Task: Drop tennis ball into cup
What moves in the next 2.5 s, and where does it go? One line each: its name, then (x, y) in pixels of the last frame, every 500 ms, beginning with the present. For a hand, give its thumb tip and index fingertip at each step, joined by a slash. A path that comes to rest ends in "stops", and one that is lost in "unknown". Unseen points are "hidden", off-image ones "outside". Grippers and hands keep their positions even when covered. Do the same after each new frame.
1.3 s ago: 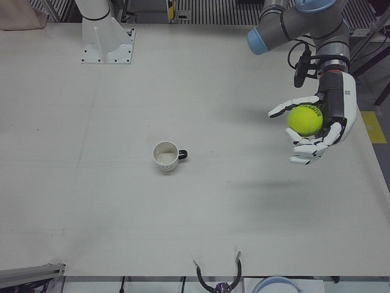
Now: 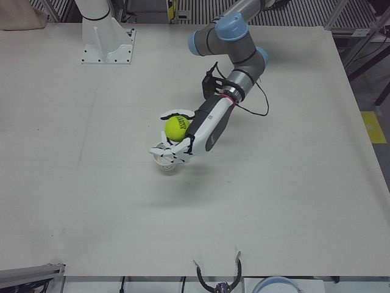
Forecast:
yellow tennis ball: (177, 128) (161, 138) (152, 146) (157, 150) (162, 154) (167, 158)
robot hand: (161, 118)/(151, 150) (146, 128)/(140, 161) (139, 135)/(133, 171) (146, 138)/(139, 180) (163, 141)/(159, 188) (181, 145)/(179, 196)

